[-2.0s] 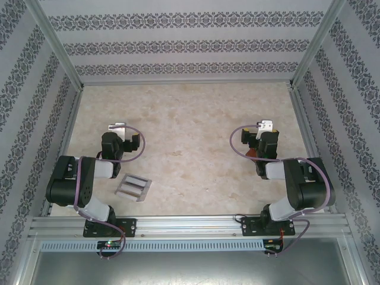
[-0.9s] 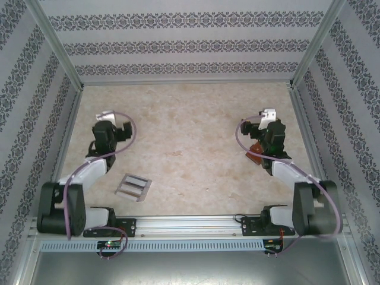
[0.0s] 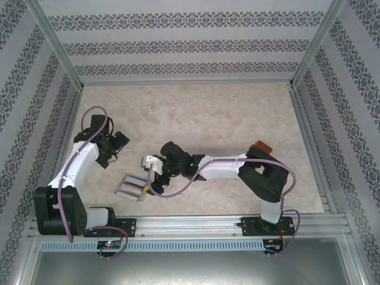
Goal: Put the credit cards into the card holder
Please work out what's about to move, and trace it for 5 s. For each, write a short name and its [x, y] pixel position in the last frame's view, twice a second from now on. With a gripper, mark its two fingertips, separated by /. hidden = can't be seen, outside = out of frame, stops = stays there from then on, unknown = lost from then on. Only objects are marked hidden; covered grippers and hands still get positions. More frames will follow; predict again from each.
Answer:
clear card rack with credit cards: [134, 187] [134, 187] [134, 187] [137, 179] [152, 160] [174, 144] [194, 135] stops
brown leather card holder: [259, 153] [259, 153] [259, 153] [259, 153] [259, 153] [259, 153] hidden [259, 153] [258, 153] [245, 158] [198, 173]
robot's left gripper: [110, 160]/[125, 144] [107, 172]/[121, 155] [96, 175]/[109, 155] [101, 174]/[114, 155] [117, 169]/[128, 151] [133, 168]/[147, 153] [145, 166]/[163, 159] [167, 150]/[185, 153] [159, 147]/[177, 150] [145, 145]/[166, 146] [144, 146]/[165, 147]
robot's right gripper: [145, 188]/[148, 168] [137, 187]/[141, 170] [137, 183]/[142, 172] [138, 170]/[144, 165] [153, 153]/[159, 150] [184, 134]/[191, 134] [206, 131]/[217, 134] [259, 142]/[272, 150] [257, 142]/[271, 150] [244, 147]/[257, 154] [218, 153]/[231, 158]

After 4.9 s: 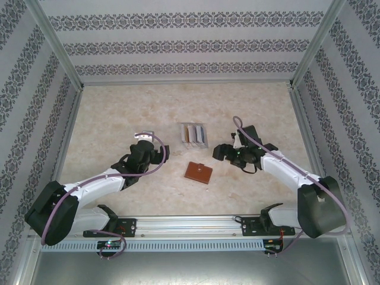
brown leather card holder: [198, 173] [197, 173] [198, 173] [205, 182] [205, 182] [206, 179] [206, 178] [207, 177] [206, 174] [204, 168] [204, 164]
robot's left gripper: [144, 145]/[165, 147] [145, 147]/[165, 147] [141, 149]/[161, 148] [147, 151]/[166, 150] [152, 152]/[171, 152] [152, 152]/[171, 152] [159, 152]/[177, 154] [161, 150]/[179, 152] [161, 150]/[179, 152] [178, 155]/[191, 158] [189, 159]/[197, 161]
robot's right gripper: [215, 155]/[228, 160] [201, 170]/[214, 169] [194, 167]/[204, 162] [207, 173]/[217, 176] [206, 175]/[216, 170] [207, 178]/[214, 174] [214, 170]/[222, 172] [204, 177]/[216, 173] [210, 173]/[217, 172] [209, 169]/[214, 171] [207, 161]/[212, 163]

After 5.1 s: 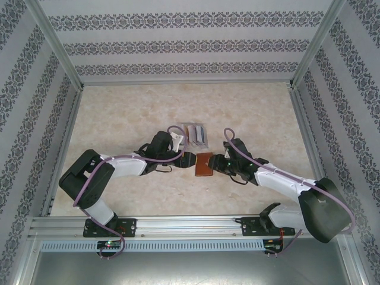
brown leather card holder: [204, 164] [205, 166] [205, 166] [206, 166] [207, 166] [204, 165] [201, 164] [198, 163] [197, 163] stops
robot's right gripper: [210, 163]/[216, 165] [210, 163]/[222, 164] [209, 166]/[220, 166] [216, 161]/[224, 161] [220, 161]/[220, 161] [218, 156]/[218, 156] [211, 155]/[212, 155] [208, 153]/[208, 153] [206, 153]/[206, 153] stops

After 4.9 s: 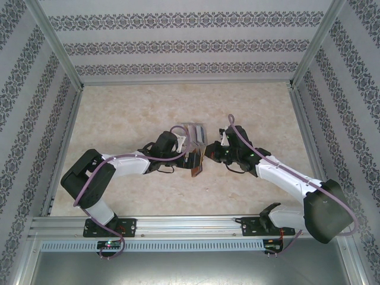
brown leather card holder: [197, 163] [194, 160] [195, 159] [195, 158] [192, 158] [190, 158] [191, 158] [191, 158] [192, 158] stops
robot's left gripper: [187, 159]/[200, 161] [190, 159]/[196, 160] [184, 156]/[191, 157] [186, 156]/[186, 156] [185, 158]/[185, 158] [179, 157]/[179, 157] [179, 155]/[179, 155] [180, 156]/[180, 156] stops
robot's right gripper: [204, 152]/[205, 153] [205, 154]/[205, 154] [208, 155]/[208, 155] [215, 159]/[219, 161] [215, 151]/[224, 155] [194, 153]/[205, 157] [193, 156]/[200, 158] [197, 157]/[201, 159] [196, 160]/[201, 162] [195, 160]/[201, 163] [199, 162]/[205, 164]

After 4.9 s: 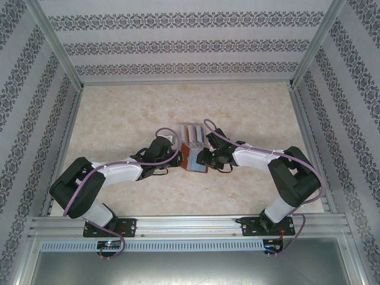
robot's right gripper: [199, 162]/[205, 164] [200, 163]/[204, 164] [201, 163]/[207, 165] [202, 162]/[205, 163] [202, 163]/[206, 164] [202, 163]/[205, 164] [201, 161]/[204, 162] [199, 161]/[203, 162] [197, 160]/[202, 162] [195, 159]/[201, 161] [193, 156]/[201, 159]

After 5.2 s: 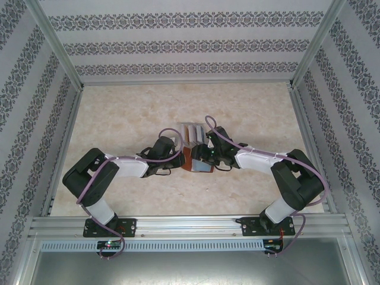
robot's left gripper: [184, 159]/[184, 159] [184, 160]/[186, 159] [179, 158]/[188, 155] [181, 157]/[191, 154] [179, 158]/[189, 155] [184, 159]/[186, 158] [183, 156]/[184, 156] [183, 156]/[183, 156] [182, 155]/[182, 155] stops
robot's right gripper: [192, 155]/[201, 158] [191, 153]/[200, 158] [196, 156]/[205, 160] [198, 157]/[204, 159] [192, 156]/[200, 158] [192, 154]/[198, 156] [196, 132]/[206, 133] [197, 133]/[208, 134] [197, 135]/[208, 136] [200, 133]/[211, 132] [205, 131]/[213, 130]

